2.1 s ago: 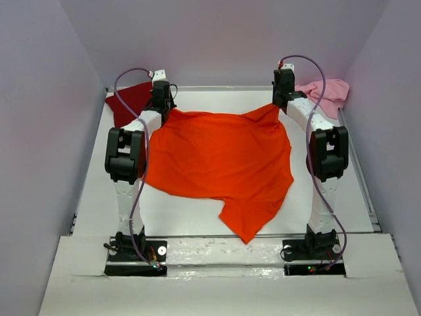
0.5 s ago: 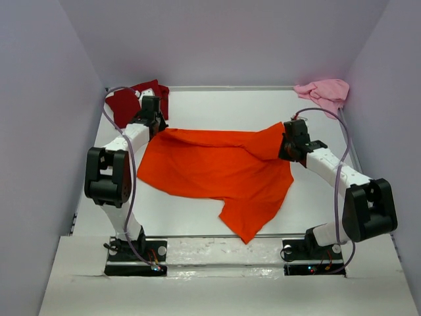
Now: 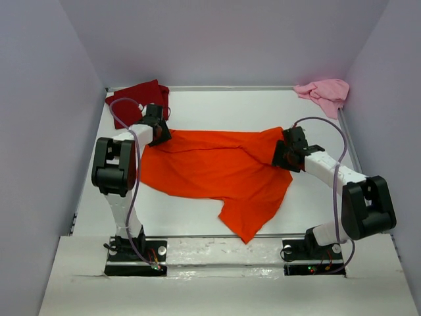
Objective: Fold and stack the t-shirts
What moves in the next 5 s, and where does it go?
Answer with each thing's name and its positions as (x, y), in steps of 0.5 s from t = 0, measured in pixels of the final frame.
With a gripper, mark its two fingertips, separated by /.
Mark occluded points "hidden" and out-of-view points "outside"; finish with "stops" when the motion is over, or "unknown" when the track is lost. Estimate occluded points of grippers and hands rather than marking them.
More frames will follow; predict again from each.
orange t-shirt: (224, 171) (224, 171) (224, 171) (227, 168) (232, 162) (234, 155) stops
robot's left gripper: (156, 143)/(167, 139) (149, 115)/(162, 109) (151, 111)/(165, 105) (146, 107)/(162, 101) (145, 107)/(162, 101) (146, 107)/(163, 102) (162, 118)/(178, 114) (165, 163)/(178, 158) (161, 175)/(174, 168) (163, 183)/(176, 177) (163, 185)/(172, 180)
robot's right gripper: (274, 164)/(288, 168) (270, 143)/(285, 147) (259, 144)/(272, 146) (260, 138)/(273, 141) (272, 127)/(284, 130) (269, 112)/(281, 115) (277, 98)/(290, 102) (254, 165)/(267, 166) stops

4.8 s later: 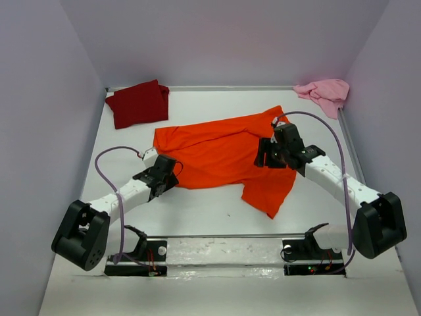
robot's left gripper: (163, 185)/(173, 180) (170, 179)/(170, 178) (174, 162)/(174, 162) (181, 138)/(182, 138) (171, 140)/(183, 138) (167, 145)/(179, 142) (161, 144)/(171, 141) (164, 144)/(173, 141) (170, 141)/(175, 139) (170, 137)/(176, 135) (170, 137)/(176, 135)
robot's right gripper: (254, 163)/(267, 163) (255, 162)/(267, 162) (254, 163)/(266, 163) (252, 167)/(264, 167) (250, 167)/(262, 167) (250, 168)/(261, 168) stops

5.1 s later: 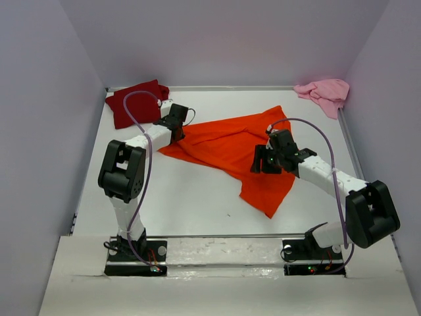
robot's left gripper: (170, 138)/(176, 136) (169, 144)/(175, 143) (168, 144)/(173, 143) (171, 144)/(171, 144) (170, 126)/(170, 126) (170, 128)/(170, 128) (163, 128)/(163, 128) (161, 127)/(161, 127) stops
robot's right gripper: (250, 171)/(261, 171) (250, 172)/(261, 172) (250, 172)/(261, 172) (250, 172)/(261, 172) (249, 172)/(261, 172) (243, 209)/(254, 208) (257, 205)/(270, 205) (259, 209)/(271, 210) (261, 216)/(274, 216) (251, 211)/(263, 211) (253, 211)/(256, 212)

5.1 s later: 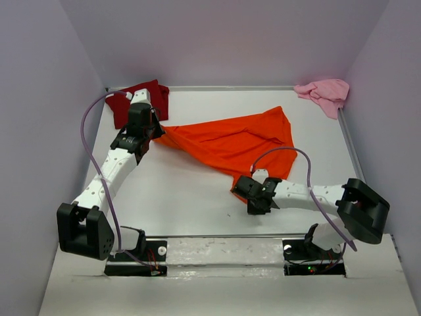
orange t-shirt: (237, 149) (237, 150) (236, 151) (232, 147) (230, 149) (229, 149) stops
robot's left gripper: (159, 126)/(159, 126) (157, 130)/(157, 130) (153, 139)/(153, 139) (147, 142)/(147, 142) (149, 148)/(149, 148) (154, 160)/(154, 160) (154, 160)/(154, 160) (153, 140)/(153, 140) (154, 134)/(154, 134) (146, 135)/(158, 130) (156, 113)/(172, 108)
robot's right gripper: (254, 211)/(254, 211) (260, 209)/(260, 209) (270, 195)/(270, 195) (282, 170)/(282, 170) (285, 154)/(285, 154) (284, 146)/(284, 146) (289, 139)/(289, 139) (283, 134)/(283, 134) (280, 131)/(280, 131) (275, 132)/(282, 132) (262, 128)/(273, 127)

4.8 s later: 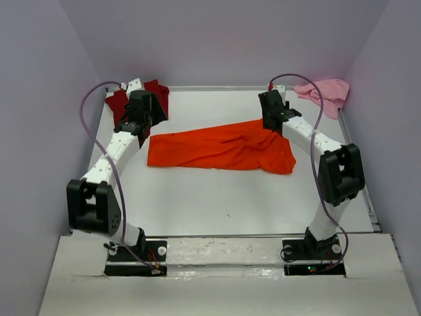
orange t-shirt: (226, 147) (226, 147) (226, 147) (225, 146) (224, 143) (224, 141) (224, 139) (224, 139) (224, 139) (228, 137) (229, 132)
robot's left gripper: (147, 119)/(161, 113) (158, 116)/(173, 112) (157, 116)/(173, 112) (157, 116)/(173, 112) (156, 116)/(172, 111) (155, 116)/(170, 111) (157, 116)/(172, 111) (158, 116)/(173, 111) (168, 136)/(181, 132) (169, 131)/(183, 128) (165, 118)/(180, 114)
robot's right gripper: (272, 123)/(283, 123) (249, 146)/(260, 144) (247, 153)/(258, 152) (246, 151)/(256, 150) (247, 143)/(257, 142) (249, 134)/(258, 133) (250, 129)/(252, 129) (243, 130)/(255, 128) (248, 129)/(262, 128) (259, 144)/(272, 144) (263, 128)/(274, 130)

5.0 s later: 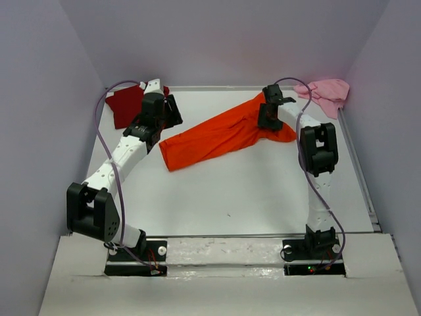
orange t-shirt: (229, 132) (229, 124) (229, 124) (229, 124) (229, 124) (229, 125) (236, 142) (241, 156) stops
robot's left gripper: (165, 118)/(180, 114) (164, 117)/(179, 113) (161, 117)/(175, 113) (151, 112)/(166, 107) (148, 112)/(163, 107) (149, 112)/(163, 107) (147, 112)/(162, 107) (148, 112)/(162, 107) (148, 112)/(163, 107) (150, 113)/(165, 108) (152, 113)/(166, 108)
robot's right gripper: (263, 128)/(274, 130) (257, 114)/(269, 116) (246, 95)/(259, 94) (192, 152)/(202, 148) (173, 156)/(182, 152) (171, 163)/(180, 159) (200, 197)/(210, 193) (234, 229)/(245, 225) (230, 201)/(242, 197) (227, 144)/(241, 142) (247, 111)/(260, 112)

